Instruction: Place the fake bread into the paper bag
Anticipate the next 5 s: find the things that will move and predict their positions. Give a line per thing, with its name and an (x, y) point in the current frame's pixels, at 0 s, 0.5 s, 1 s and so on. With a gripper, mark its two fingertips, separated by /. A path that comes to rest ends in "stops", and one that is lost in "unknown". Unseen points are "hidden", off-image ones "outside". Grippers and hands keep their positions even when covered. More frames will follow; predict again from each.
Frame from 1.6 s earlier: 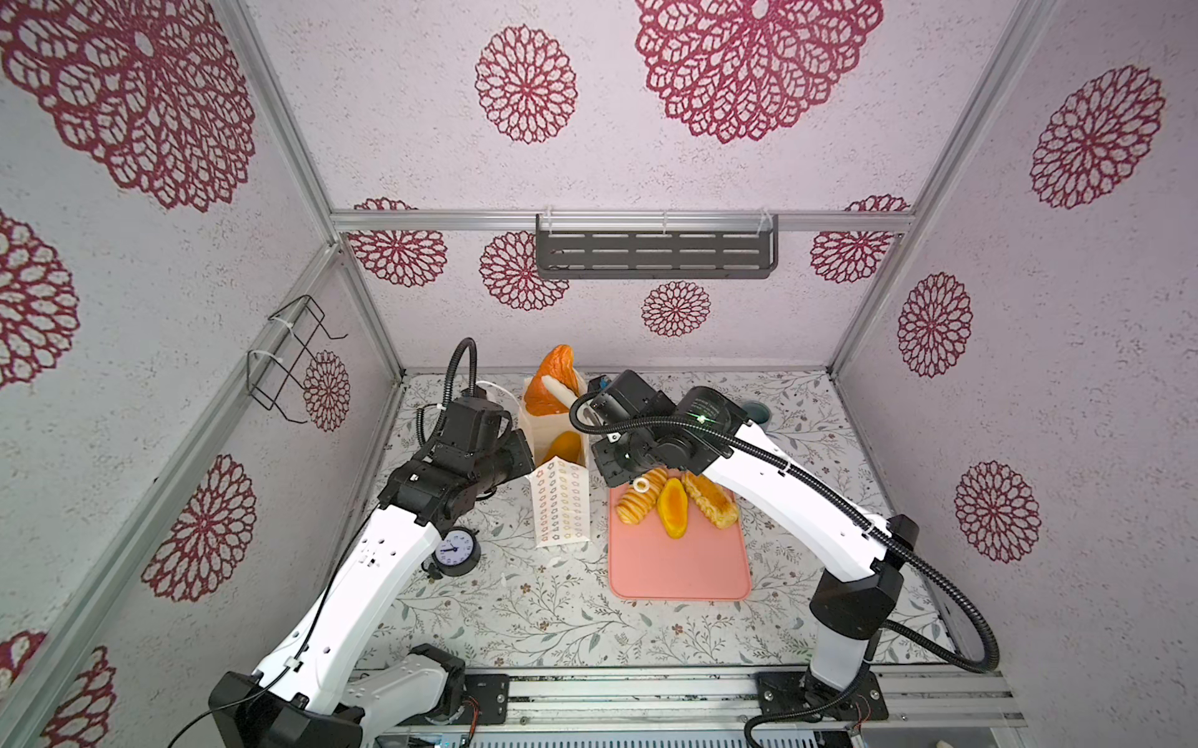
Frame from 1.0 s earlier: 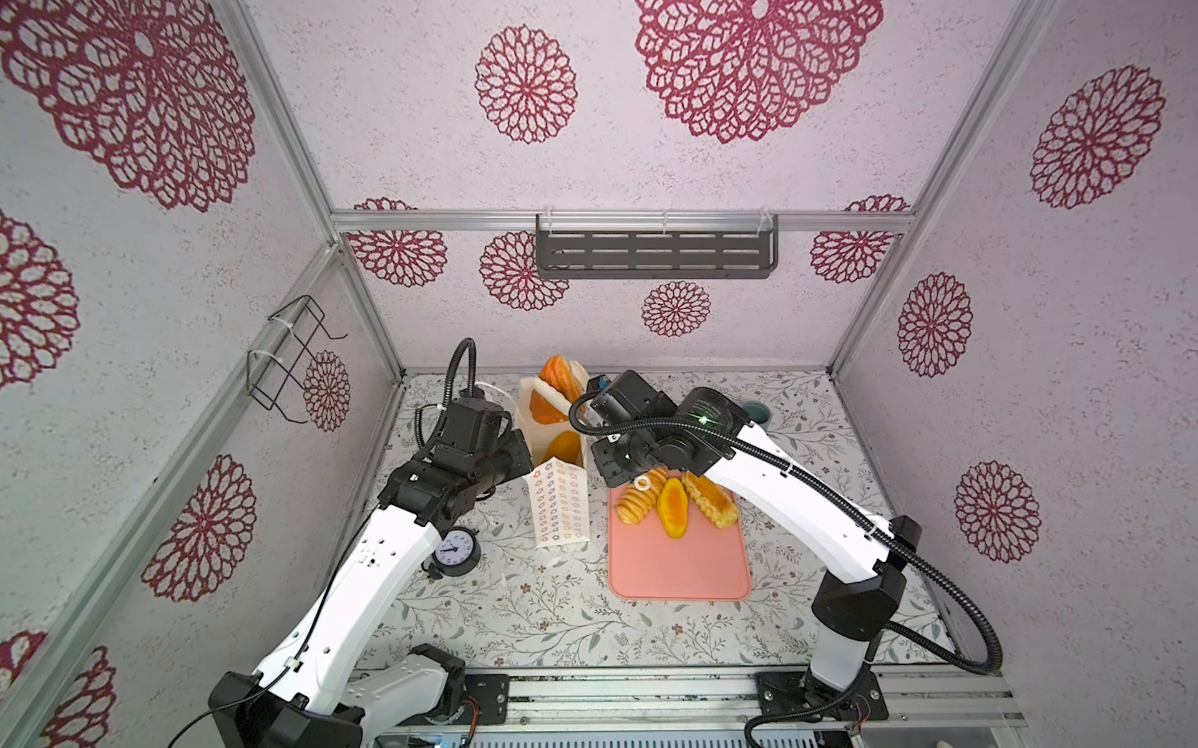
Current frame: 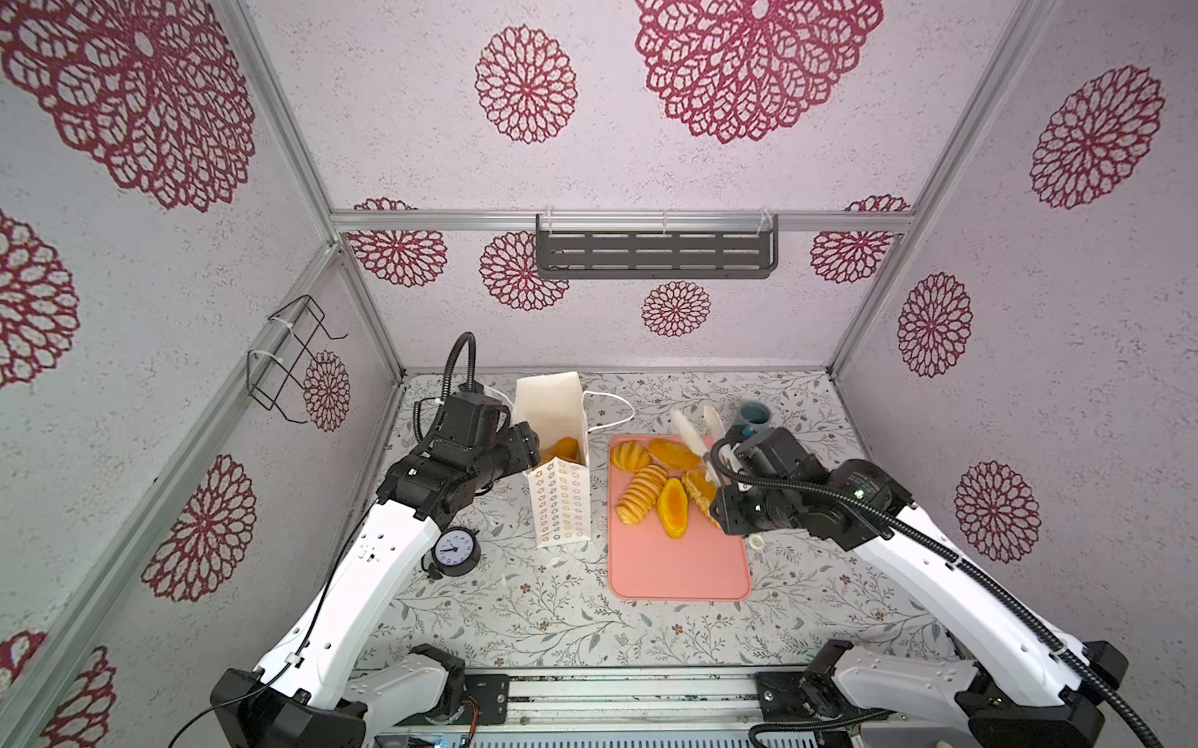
boat-shaped yellow bread: (672, 507) (672, 507) (672, 507) (673, 503) (676, 491) (678, 470) (681, 419) (647, 361) (583, 359) (556, 384) (550, 418)
white-tipped tongs: (723, 473) (714, 518) (707, 547) (704, 550) (704, 544) (703, 534) (705, 500) (678, 446) (624, 436) (600, 445) (609, 439)
robot's right gripper: (711, 512)/(730, 509) (712, 584)/(732, 583) (699, 592)/(721, 590) (696, 594)/(717, 592) (698, 592)/(711, 591) (699, 580)/(711, 580) (697, 534)/(710, 534) (680, 472)/(693, 470) (604, 473)/(616, 469) stops

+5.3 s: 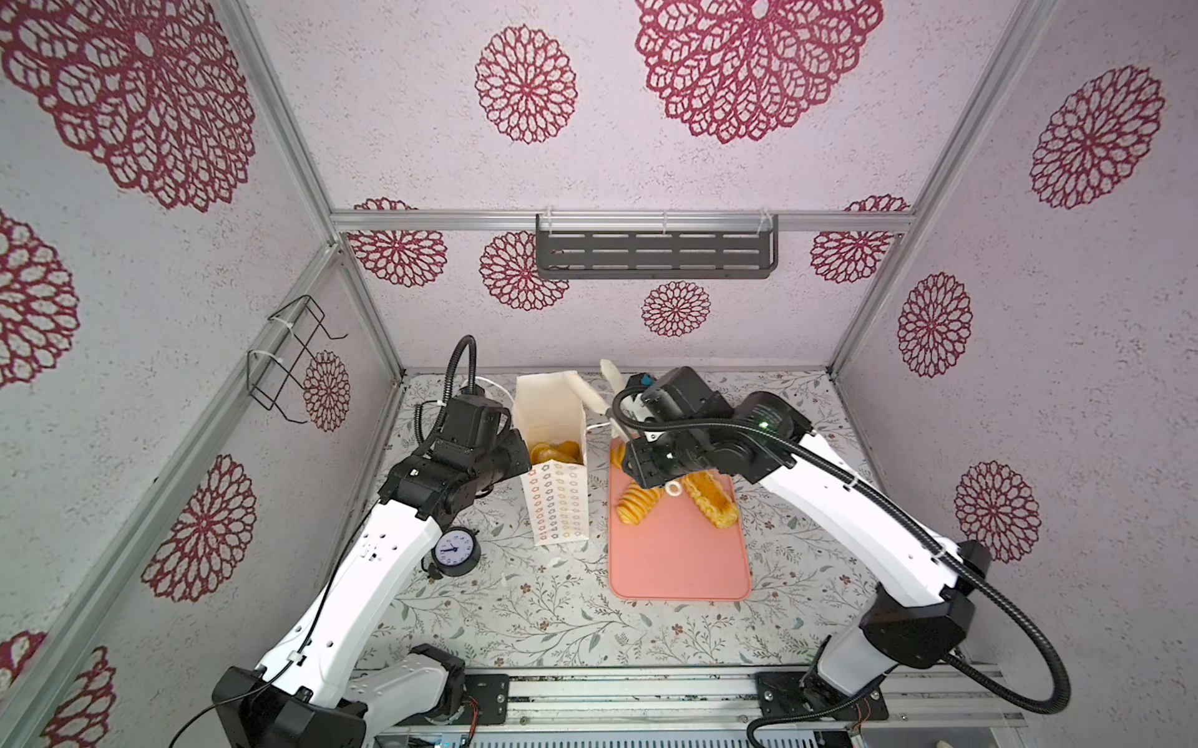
long ridged loaf: (708, 497) (708, 497) (708, 497) (708, 497) (710, 497) (706, 497) (708, 494) (719, 469) (658, 361) (570, 362) (559, 374)
white-tipped tongs: (629, 428) (726, 477) (727, 489) (728, 501) (723, 512) (717, 522) (723, 529) (732, 511) (682, 433) (603, 431) (590, 437)
robot's left gripper: (516, 450)/(520, 448) (497, 449)/(533, 437) (491, 459)/(539, 443) (494, 464)/(541, 448) (496, 462)/(541, 446) (499, 464)/(544, 448) (498, 465)/(543, 448) (503, 459)/(539, 446) (509, 455)/(528, 447) (518, 453)/(524, 451) (520, 452)/(522, 451)
robot's right gripper: (626, 465)/(645, 459) (727, 520)/(746, 518) (733, 542)/(753, 543) (728, 545)/(752, 547) (728, 556)/(752, 557) (720, 566)/(743, 565) (730, 566)/(747, 564) (733, 548)/(749, 548) (684, 465)/(698, 464) (594, 464)/(608, 460) (595, 474)/(609, 471)

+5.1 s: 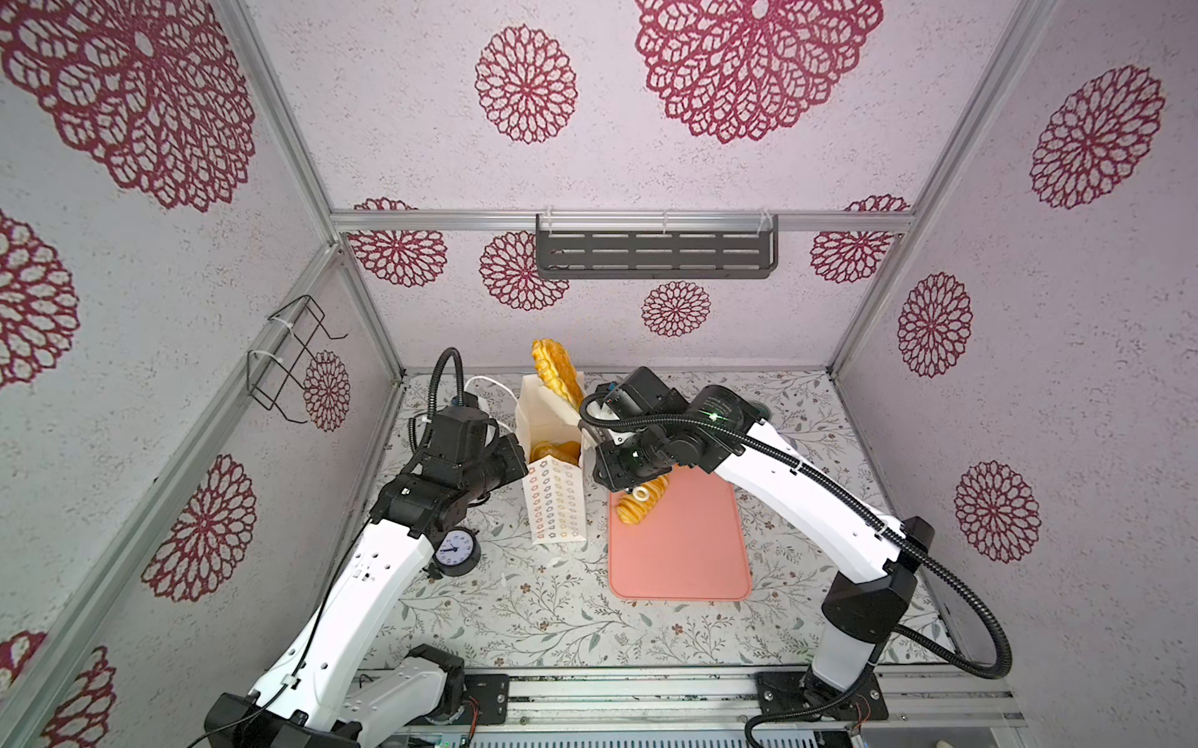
long ridged loaf: (560, 376) (565, 419) (567, 441) stops
oval golden bread roll: hidden hidden (674, 454) (674, 454) (674, 454) (674, 454) (674, 454) (680, 450) (682, 406) (618, 366) (551, 388)
white-tipped tongs: (590, 438) (614, 429) (684, 433) (724, 474) (719, 469) (711, 471) (705, 476) (709, 475) (713, 447) (658, 414) (594, 417)
robot's right gripper: (595, 477)/(610, 473) (592, 472)/(614, 466) (689, 468)/(710, 467) (708, 512)/(724, 518) (696, 499)/(711, 510) (692, 505)/(706, 517) (683, 504)/(694, 513) (686, 506)/(693, 513) (710, 479)/(720, 484) (643, 436)/(655, 434) (603, 457)/(616, 451)

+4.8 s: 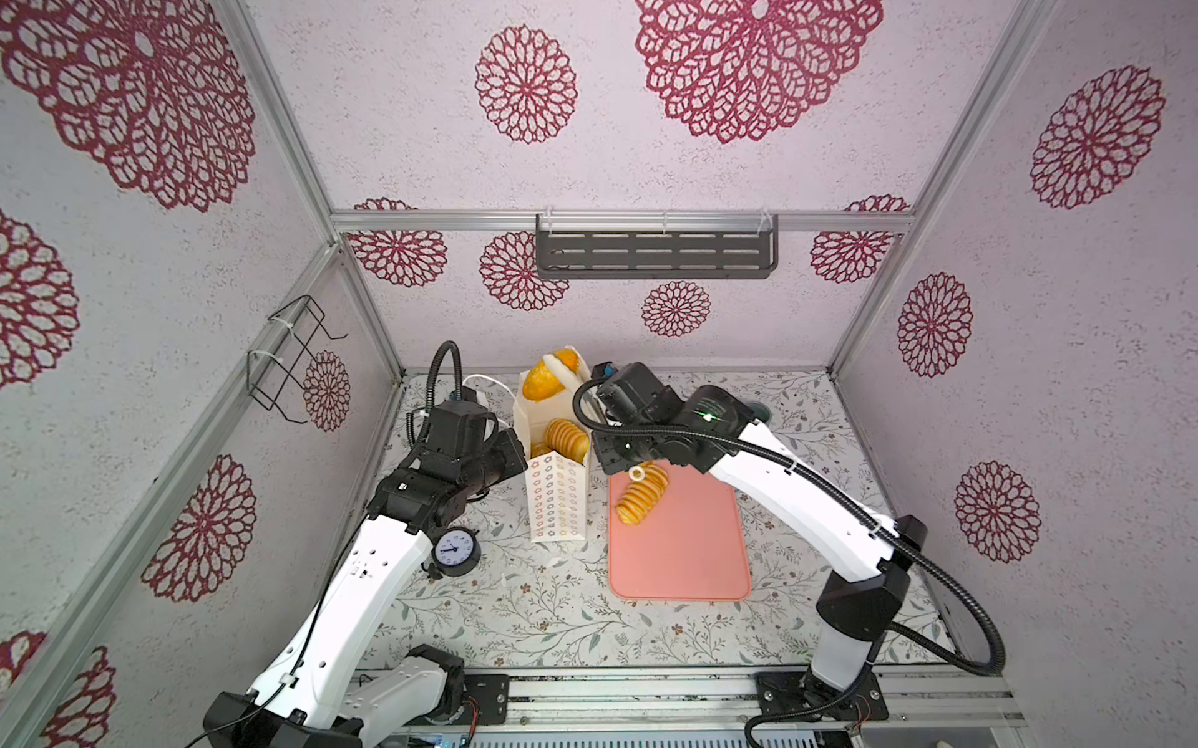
oval golden bread roll: (550, 374) (551, 409) (550, 426) (545, 416) stops
small round striped bun: hidden hidden hidden (629, 456) (629, 456) (629, 456) (629, 456) (629, 456) (629, 455) (637, 456) (656, 457)
white-tipped tongs: (593, 415) (596, 420) (633, 432) (722, 457) (701, 491) (666, 470) (654, 466) (652, 466) (651, 466) (659, 469) (683, 477)
robot's left gripper: (519, 447)/(521, 446) (519, 447)/(520, 447) (519, 447)/(520, 447) (498, 455)/(535, 439) (490, 455)/(537, 434) (489, 458)/(537, 437) (495, 454)/(541, 435) stops
robot's right gripper: (600, 446)/(613, 441) (602, 459)/(615, 452) (602, 453)/(621, 444) (714, 480)/(734, 478) (694, 530)/(716, 528) (668, 498)/(690, 493) (665, 493)/(687, 486) (667, 493)/(687, 485) (667, 494)/(684, 486) (670, 497)/(680, 492) (693, 507)/(705, 503)

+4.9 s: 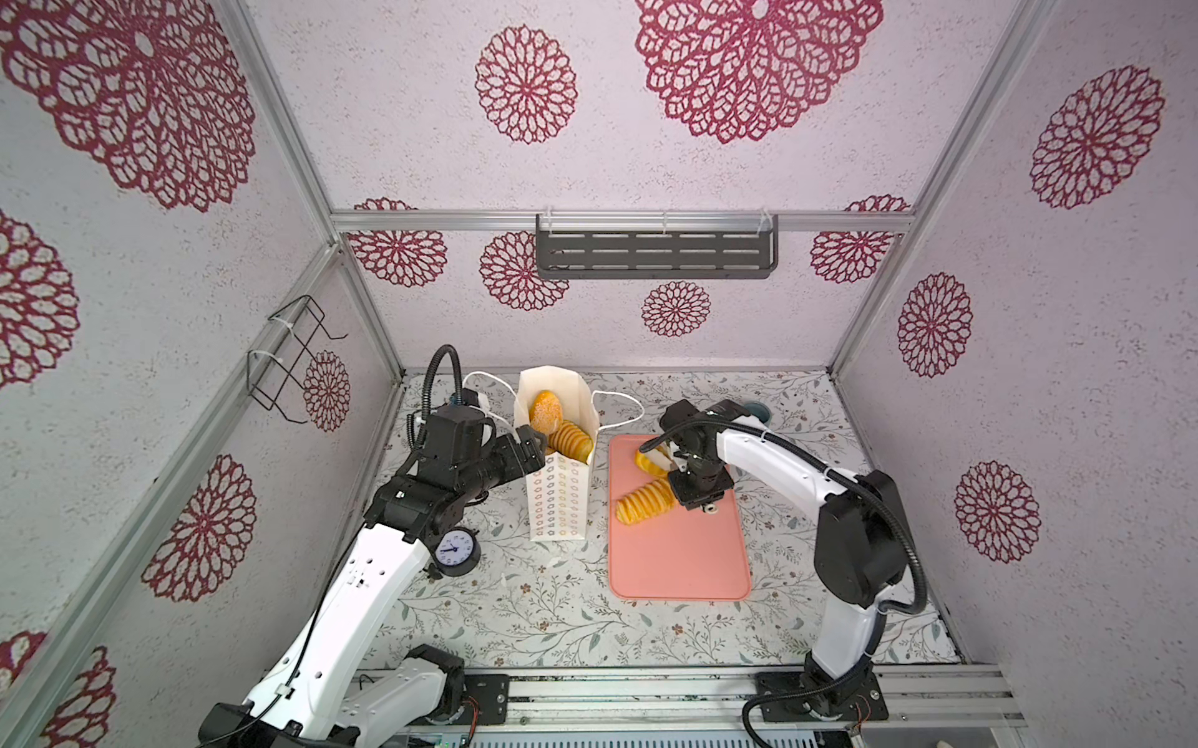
small round striped bun: (653, 460) (668, 445) (668, 383) (597, 371) (553, 409) (554, 438) stops
white-tipped tongs: (680, 477) (698, 477) (705, 430) (643, 416) (602, 428) (612, 439) (666, 493) (708, 536) (703, 530) (696, 525) (694, 519)
robot's left gripper: (501, 456)/(544, 439) (507, 450)/(540, 436) (511, 446)/(535, 436) (512, 444)/(529, 437) (494, 455)/(516, 446) (498, 455)/(522, 445) (505, 446)/(532, 436) (510, 449)/(539, 439) (508, 450)/(537, 440) stops
robot's right gripper: (689, 507)/(700, 503) (707, 511)/(720, 508) (700, 470)/(712, 469) (625, 440)/(637, 436) (603, 470)/(616, 465) (605, 465)/(624, 458) (709, 491)/(727, 491) (688, 566)/(704, 573) (682, 557)/(697, 568) (676, 557)/(688, 567) (672, 549)/(680, 556)

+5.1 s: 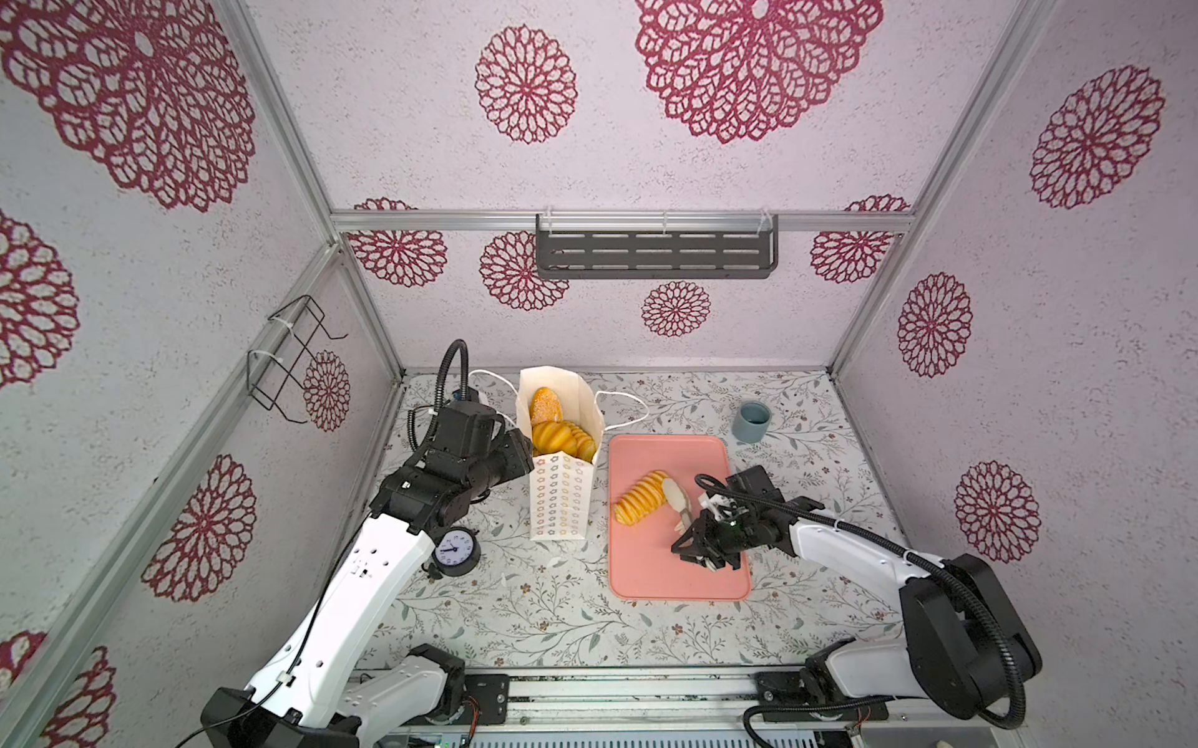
spiral yellow bread: (642, 497) (657, 492) (657, 494) (657, 493) (659, 487) (661, 481) (659, 463) (639, 392) (595, 379) (578, 427) (579, 443)
white-tipped tongs: (694, 518) (713, 509) (715, 516) (702, 517) (700, 511) (698, 504) (693, 487) (676, 428) (637, 415) (610, 429) (714, 414)
robot's right gripper: (673, 549)/(681, 555) (691, 536)/(699, 541) (693, 548)/(703, 554) (678, 550)/(693, 560) (663, 536)/(676, 544) (666, 535)/(675, 541) (684, 527)/(693, 532) (704, 454)/(714, 457) (612, 448)/(623, 445) (604, 463)/(621, 458) (647, 443)/(664, 439)

